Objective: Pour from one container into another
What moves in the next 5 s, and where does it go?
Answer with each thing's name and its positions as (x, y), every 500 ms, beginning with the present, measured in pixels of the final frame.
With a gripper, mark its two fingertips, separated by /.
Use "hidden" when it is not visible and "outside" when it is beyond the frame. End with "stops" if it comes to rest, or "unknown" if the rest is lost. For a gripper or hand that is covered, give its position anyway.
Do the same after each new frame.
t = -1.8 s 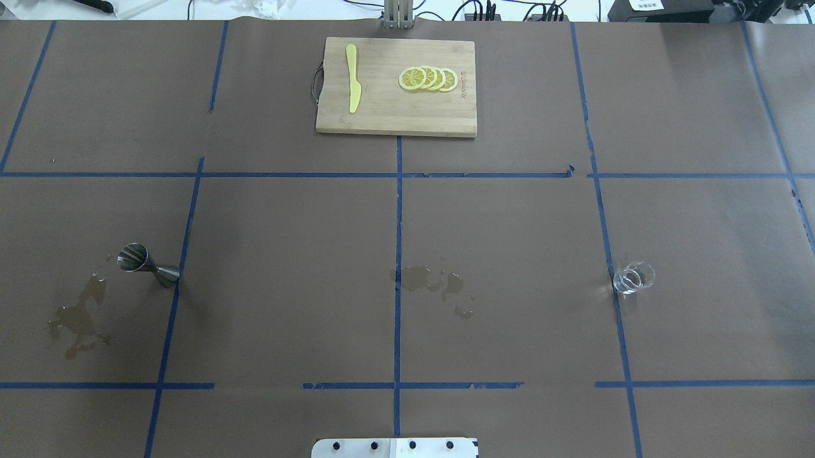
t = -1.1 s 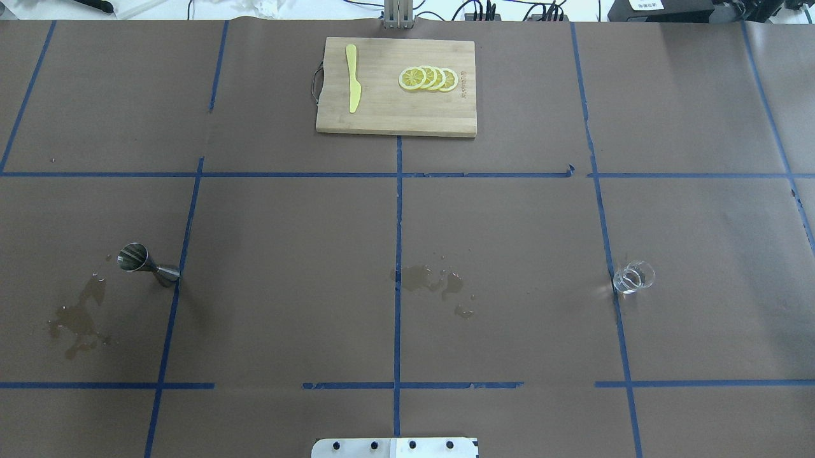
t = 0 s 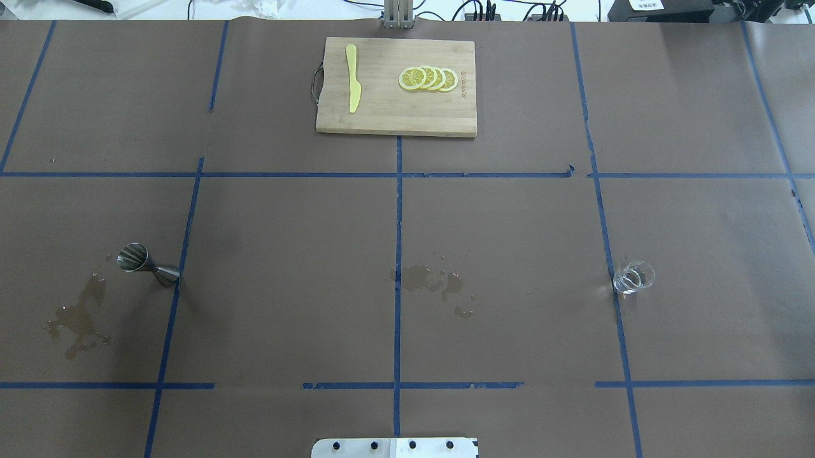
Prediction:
robot's left gripper: outside outside/(11, 159) (116, 185)/(155, 191) (98, 222)/(145, 225) (85, 274)/(130, 274) (109, 288)/(155, 293) (130, 290)/(177, 297) (121, 265)/(168, 270) (125, 257)/(169, 260) (134, 258)/(169, 261) (145, 258)/(156, 259)

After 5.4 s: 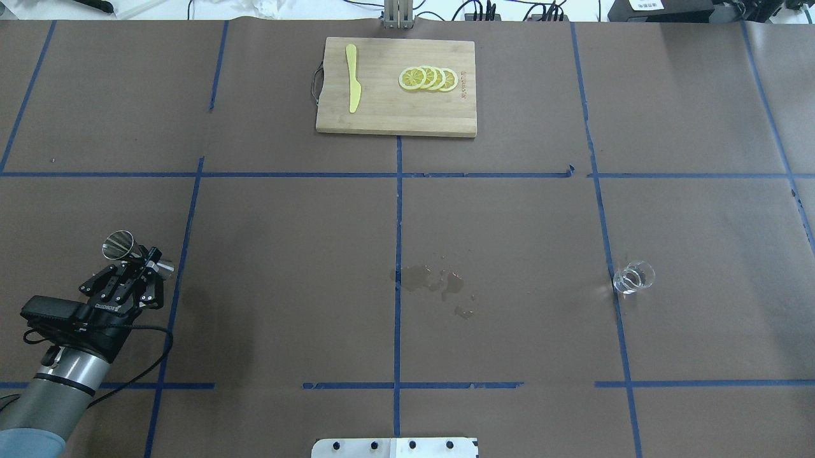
steel jigger: (136, 253) (133, 244) (132, 234) (151, 239) (160, 239) stops
robot's left gripper: (146, 249)/(157, 251) (145, 237)/(156, 239) (144, 228)/(155, 230) (164, 233)/(174, 237) (173, 232)/(184, 235) stops
robot's right gripper: outside outside (740, 195)/(777, 180) (665, 229)/(707, 216) (612, 274)/(663, 260) (619, 301)/(670, 292) (613, 307)/(662, 299) (610, 309)/(658, 301) (614, 300)/(663, 294) (616, 292)/(664, 287) (611, 286)/(659, 281)

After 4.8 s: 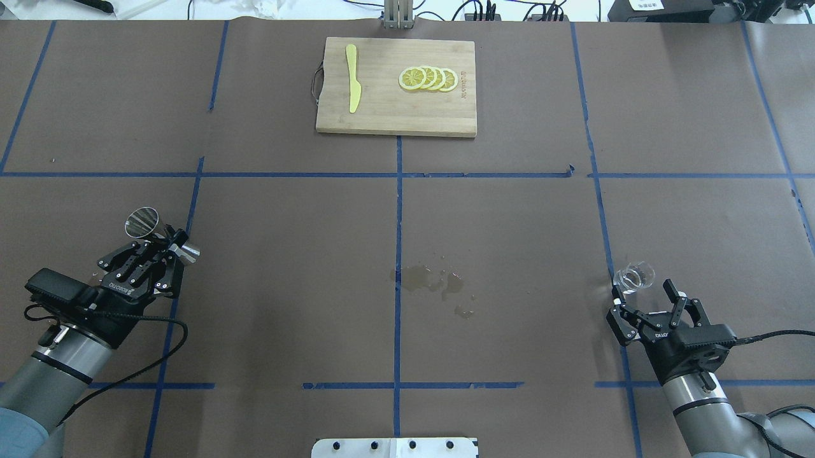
steel jigger: (160, 235) (160, 235) (160, 235) (160, 235) (167, 237) (221, 223) (299, 194) (340, 188) (369, 195) (384, 198) (387, 198)
small clear glass cup: (633, 277) (633, 277) (633, 277) (631, 270) (604, 258) (551, 251) (507, 241) (479, 221) (452, 197) (434, 180) (431, 174)
robot's left gripper: (174, 229)/(184, 232) (173, 229)/(184, 232) (174, 229)/(184, 232) (174, 228)/(185, 232) (179, 233)/(190, 237) (232, 216)/(243, 222) (314, 186)/(323, 194) (354, 184)/(362, 194) (386, 194)/(394, 204) (395, 200)/(401, 210) (398, 201)/(405, 210)
robot's right gripper: (616, 288)/(663, 283) (603, 284)/(649, 279) (607, 281)/(642, 277) (611, 272)/(637, 269) (589, 261)/(616, 256) (525, 255)/(553, 249) (489, 245)/(518, 237) (451, 226)/(480, 214) (423, 203)/(452, 187) (424, 194)/(454, 176) (420, 189)/(449, 170)

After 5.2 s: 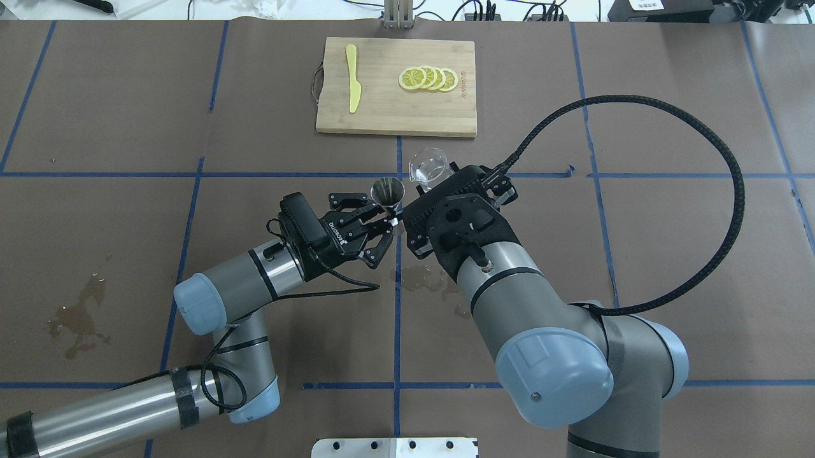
steel jigger: (388, 198) (397, 199) (405, 200) (408, 201) (411, 202) (413, 203) (414, 204) stops
robot's left gripper: (401, 201)/(408, 211) (408, 203)/(415, 213) (418, 204)/(425, 214) (421, 205)/(428, 215) (423, 206)/(430, 216) (425, 208)/(432, 218) stops
robot's right gripper: (422, 188)/(451, 169) (424, 193)/(452, 173) (425, 194)/(451, 173) (426, 194)/(451, 171) (434, 188)/(457, 164) (440, 185)/(461, 161) (437, 185)/(456, 159) (442, 187)/(458, 160) (444, 188)/(458, 160) (444, 183)/(456, 155) (446, 182)/(457, 153)

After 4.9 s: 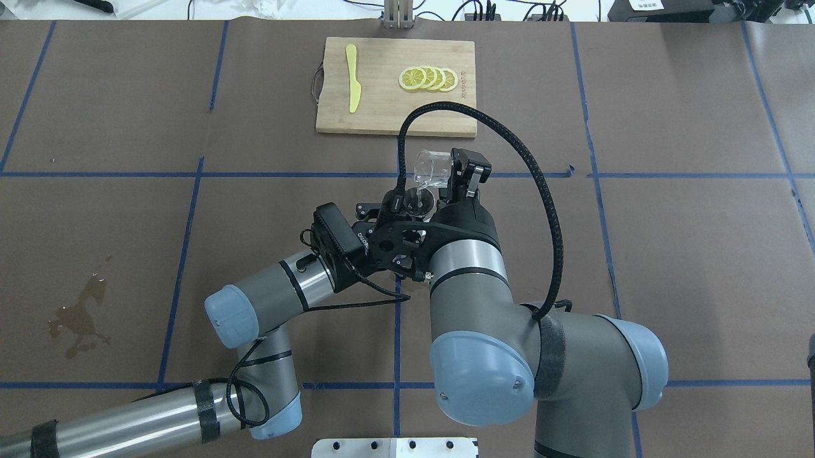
steel jigger: (419, 206) (419, 207) (419, 207) (419, 206) (394, 199) (346, 189) (280, 183) (244, 177) (242, 174) stops
small clear glass cup: (434, 169) (435, 169) (436, 169) (441, 166) (465, 165) (519, 185) (560, 207) (596, 224) (599, 239) (601, 253) (602, 262)
robot's left gripper: (427, 211)/(434, 221) (428, 213)/(435, 222) (429, 212)/(436, 222) (428, 210)/(436, 220) (407, 200)/(415, 209) (359, 183)/(368, 191) (282, 181)/(292, 189) (254, 171)/(264, 178) (249, 165)/(259, 172) stops
robot's right gripper: (446, 182)/(457, 153) (449, 183)/(458, 154) (448, 182)/(458, 153) (447, 179)/(464, 152) (455, 179)/(484, 161) (506, 198)/(537, 190) (543, 212)/(571, 211) (581, 228)/(608, 228) (584, 248)/(610, 248) (583, 259)/(609, 258) (583, 266)/(617, 265)

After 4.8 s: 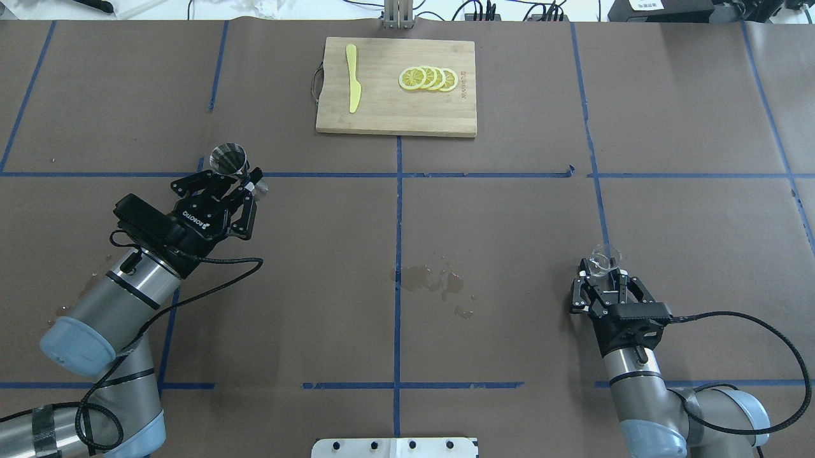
steel jigger: (238, 169) (238, 168) (222, 167) (171, 166) (117, 166) (13, 197) (2, 223) (13, 241) (42, 269) (64, 276) (64, 276)
robot's left gripper: (249, 164)/(260, 171) (250, 162)/(261, 169) (250, 162)/(261, 169) (233, 161)/(244, 168) (117, 161)/(130, 167) (8, 185)/(20, 191) (5, 210)/(16, 214) (21, 230)/(32, 234) (56, 266)/(66, 269) (78, 271)/(88, 274) (76, 270)/(86, 273)
robot's right gripper: (585, 263)/(610, 262) (578, 266)/(614, 265) (576, 273)/(622, 271) (589, 290)/(639, 284) (606, 273)/(659, 265) (613, 248)/(668, 240) stops

